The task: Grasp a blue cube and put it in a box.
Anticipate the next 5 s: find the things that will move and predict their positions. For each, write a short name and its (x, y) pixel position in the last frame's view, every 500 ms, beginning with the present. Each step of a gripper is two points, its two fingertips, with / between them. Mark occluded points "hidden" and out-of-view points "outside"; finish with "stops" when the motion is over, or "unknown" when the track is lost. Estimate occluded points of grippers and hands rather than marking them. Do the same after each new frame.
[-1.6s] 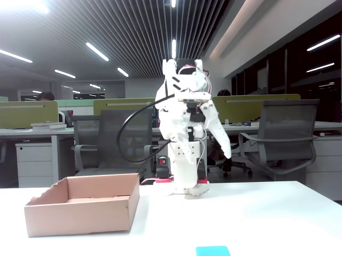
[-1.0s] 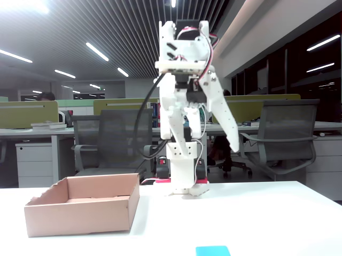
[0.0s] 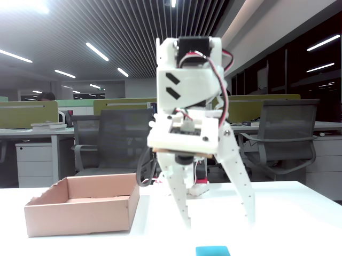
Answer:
blue cube: (213, 255) (213, 255) (213, 255) (213, 255) (214, 255) (215, 255) (216, 255) (219, 255) (219, 250) (211, 210) (167, 166)
white robot gripper: (189, 228)/(252, 226) (192, 242)/(267, 234) (194, 255)/(281, 242) (184, 255)/(267, 255) (187, 255)/(257, 255) (191, 255)/(247, 255) (192, 255)/(240, 255) (197, 255)/(239, 255) (198, 254)/(241, 254) (191, 223)/(234, 221) (149, 178)/(185, 176)

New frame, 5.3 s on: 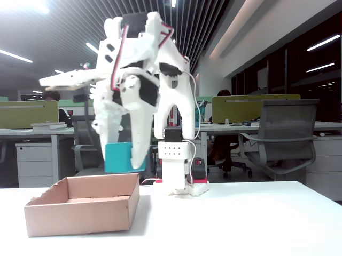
blue cube: (125, 157) (101, 154) (90, 157) (92, 189) (95, 202) (95, 203) stops
white robot gripper: (108, 164)/(136, 168) (92, 159)/(102, 163) (85, 161)/(87, 165) (87, 194)/(91, 199) (89, 206)/(96, 212) (90, 206)/(99, 213) (92, 206)/(106, 214) (98, 200)/(117, 208) (114, 171)/(135, 177) (130, 142)/(153, 146) (125, 140)/(144, 142)

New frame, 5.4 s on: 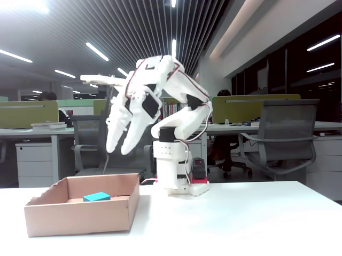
white robot gripper: (110, 152)/(124, 154) (115, 163)/(128, 166) (114, 174)/(125, 179) (113, 174)/(123, 179) (113, 174)/(122, 178) (112, 173)/(121, 178) (114, 173)/(124, 177) (115, 174)/(128, 178) (115, 176)/(131, 180) (105, 178)/(121, 183) (108, 182)/(125, 187)

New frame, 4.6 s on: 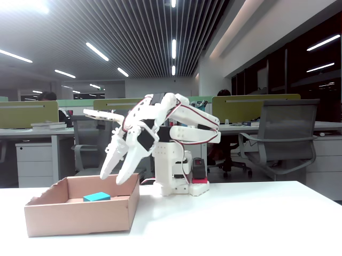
white robot gripper: (102, 179)/(119, 184) (110, 183)/(126, 188) (113, 185)/(130, 190) (114, 185)/(130, 190) (115, 185)/(131, 190) (115, 185)/(132, 191) stops

